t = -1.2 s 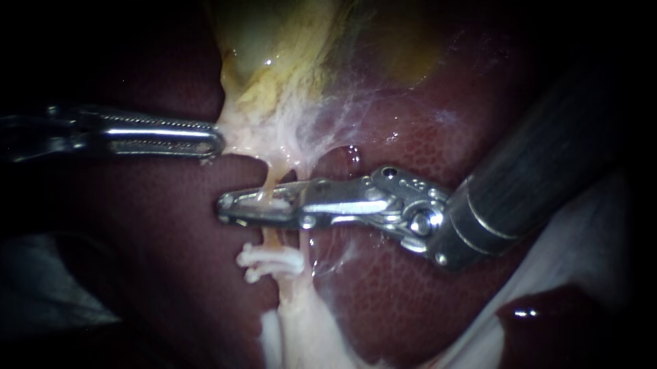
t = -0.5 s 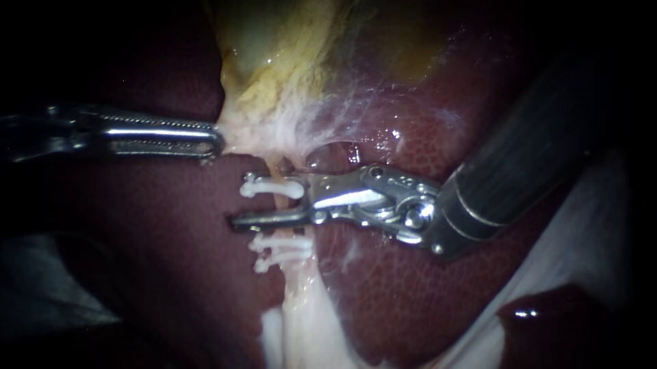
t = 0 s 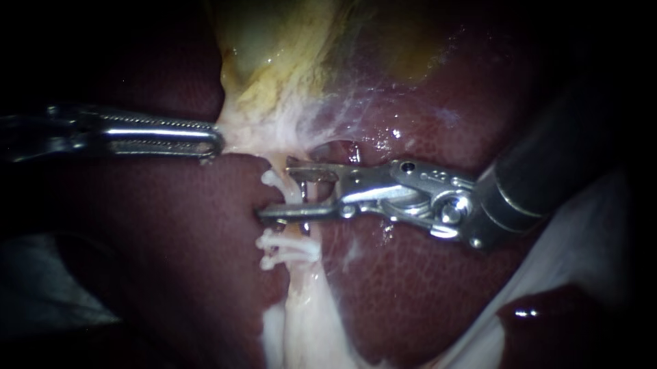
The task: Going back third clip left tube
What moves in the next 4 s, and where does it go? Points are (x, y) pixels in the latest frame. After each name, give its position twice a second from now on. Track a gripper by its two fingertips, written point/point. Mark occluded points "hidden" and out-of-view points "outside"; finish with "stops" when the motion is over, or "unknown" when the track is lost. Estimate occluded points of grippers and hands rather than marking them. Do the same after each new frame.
white surgical clip: (283, 188) (299, 209) (276, 205) (254, 202) (258, 197) (263, 198) (269, 198) stops
white surgical clip: (289, 244) (300, 263) (286, 258) (273, 253) (278, 248) (280, 249) (281, 250) stops
white surgical clip: (288, 256) (299, 275) (288, 270) (276, 265) (280, 262) (281, 263) stops
yellowish tube (cystic duct): (292, 211) (306, 225) (287, 221) (268, 217) (275, 214) (278, 215) (281, 215) stops
right gripper: (277, 169)/(257, 214) (287, 188)/(273, 242) (258, 189)/(246, 243) (228, 189)/(218, 244) (222, 164)/(212, 220) (279, 180)/(275, 241) (347, 194)/(348, 260) (391, 183)/(395, 254) (407, 175)/(409, 246)

